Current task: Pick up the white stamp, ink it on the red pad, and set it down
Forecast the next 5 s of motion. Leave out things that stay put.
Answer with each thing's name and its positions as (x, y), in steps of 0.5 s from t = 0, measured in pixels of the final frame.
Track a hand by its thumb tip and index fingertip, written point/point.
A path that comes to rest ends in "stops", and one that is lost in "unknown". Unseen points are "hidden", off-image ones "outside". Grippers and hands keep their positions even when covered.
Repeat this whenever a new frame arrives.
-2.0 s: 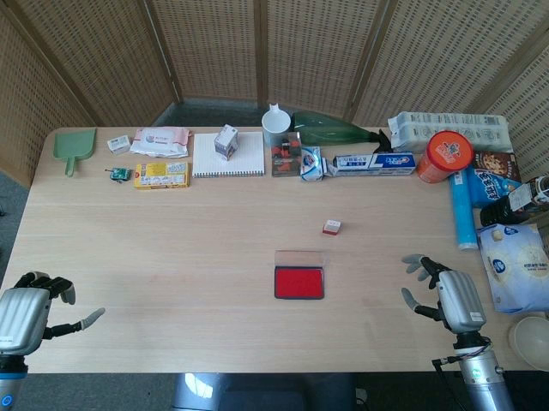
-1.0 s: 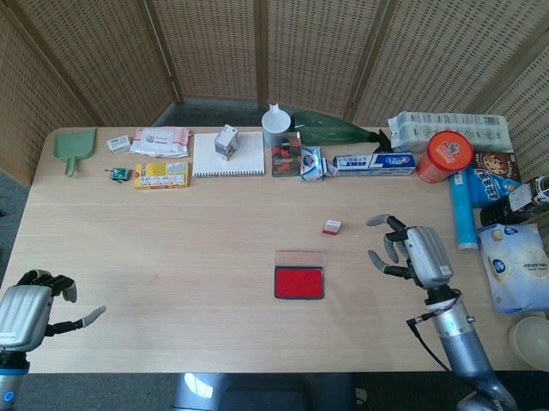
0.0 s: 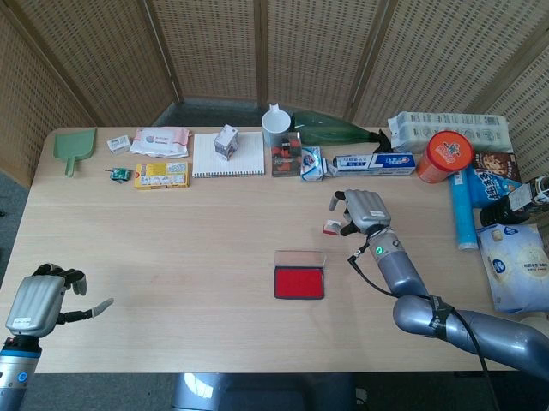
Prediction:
white stamp with red base: (331, 227) (331, 227) (331, 227) (331, 227) (331, 227) (331, 227) (329, 228) (327, 223) (321, 234) (313, 253) (305, 277)
right robot hand: (333, 225)/(331, 210) (334, 226)/(334, 213) (328, 226)/(332, 217) (333, 229)/(334, 216) (334, 229)/(335, 216) (333, 230)/(333, 220) (330, 231)/(330, 222) (329, 227)/(330, 218) (324, 237)/(323, 227) (317, 258)/(315, 247) (309, 281)/(306, 270)

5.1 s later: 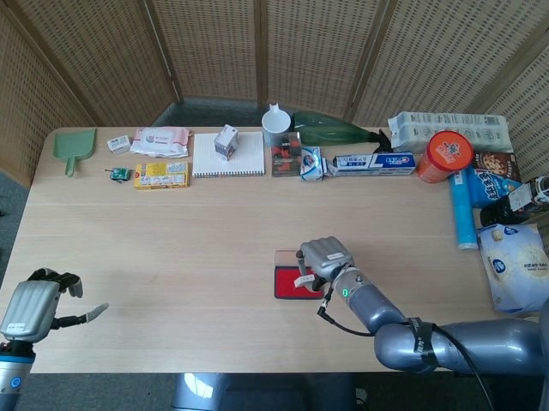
white stamp with red base: (304, 282) (298, 284) (297, 284) (295, 285) (294, 287) (293, 288) (298, 284) (315, 275) (331, 268) (341, 264) (346, 263)
left robot hand: (108, 305)/(80, 296) (105, 305)/(76, 296) (100, 304)/(73, 296) (98, 305)/(71, 297) (98, 307)/(70, 298) (96, 307)/(68, 298) (96, 307)/(69, 297) (98, 306)/(72, 296) (100, 305)/(74, 294) stops
right robot hand: (307, 285)/(304, 275) (303, 288)/(298, 277) (301, 287)/(298, 277) (298, 289)/(296, 279) (297, 291)/(295, 281) (296, 292)/(294, 282) (301, 287)/(298, 277) (318, 279)/(315, 268) (333, 272)/(332, 262) (343, 268)/(343, 258) (348, 267)/(348, 257)

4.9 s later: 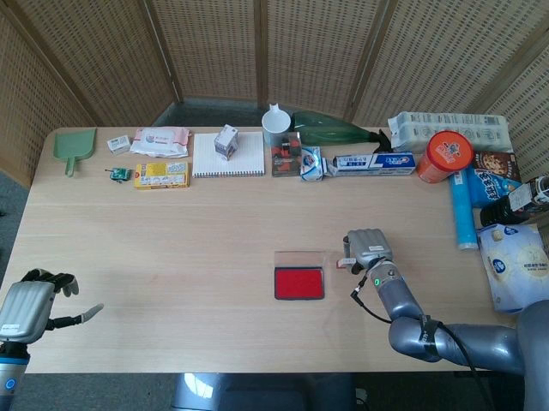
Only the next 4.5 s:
left robot hand: (103, 305)/(76, 293) (103, 305)/(76, 293) (104, 306)/(78, 293) (103, 305)/(76, 292) (103, 304)/(77, 289) (100, 303)/(74, 289) (94, 302)/(68, 290) (87, 306)/(61, 294) (84, 310)/(58, 297) (86, 312)/(59, 299)
right robot hand: (348, 267)/(347, 257) (346, 266)/(348, 256) (341, 265)/(350, 259) (338, 263)/(350, 260) (332, 256)/(344, 256) (318, 233)/(331, 237) (343, 232)/(357, 239) (379, 241)/(394, 251) (402, 259)/(417, 268) (412, 267)/(427, 277)

